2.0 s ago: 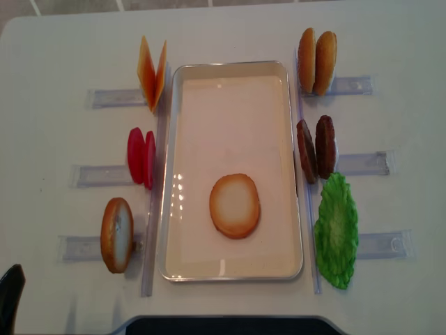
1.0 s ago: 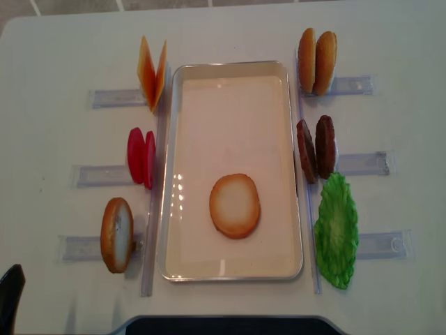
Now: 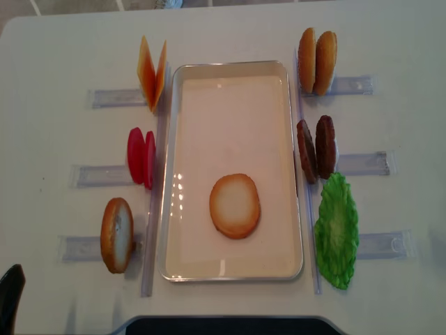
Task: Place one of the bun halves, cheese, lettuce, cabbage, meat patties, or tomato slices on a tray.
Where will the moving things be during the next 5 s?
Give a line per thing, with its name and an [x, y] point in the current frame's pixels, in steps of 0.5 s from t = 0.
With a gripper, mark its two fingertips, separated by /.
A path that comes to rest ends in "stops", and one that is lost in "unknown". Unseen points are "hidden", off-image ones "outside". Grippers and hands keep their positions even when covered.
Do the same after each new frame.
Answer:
green lettuce leaf: [339, 225] [339, 225] [339, 225] [339, 225] [339, 225] [339, 225] [339, 225] [339, 223] [316, 210] [239, 206] [210, 216]
right gripper: outside outside outside [392, 207]/[419, 220] [362, 216]/[394, 223] [332, 226]/[370, 226] [334, 221]/[360, 221] [337, 214]/[345, 214] [315, 198]/[323, 200] [247, 191]/[253, 195] [214, 199]/[220, 203]

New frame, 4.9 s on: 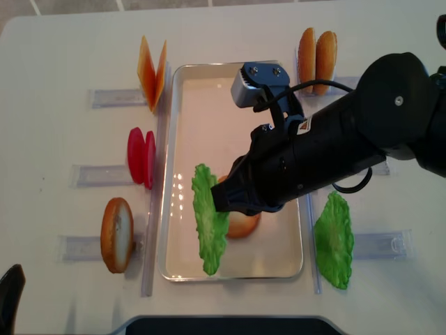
green lettuce leaf: [210, 218] [209, 208] [207, 197] [214, 196] [223, 198] [233, 201] [236, 204] stops
right gripper: [214, 202]/[220, 206] [213, 190]/[219, 195] [211, 179]/[217, 184] [221, 178]/[226, 183] [234, 181]/[239, 185] [243, 184]/[255, 186] [265, 174]/[287, 179] [348, 161]/[367, 164] outside outside outside

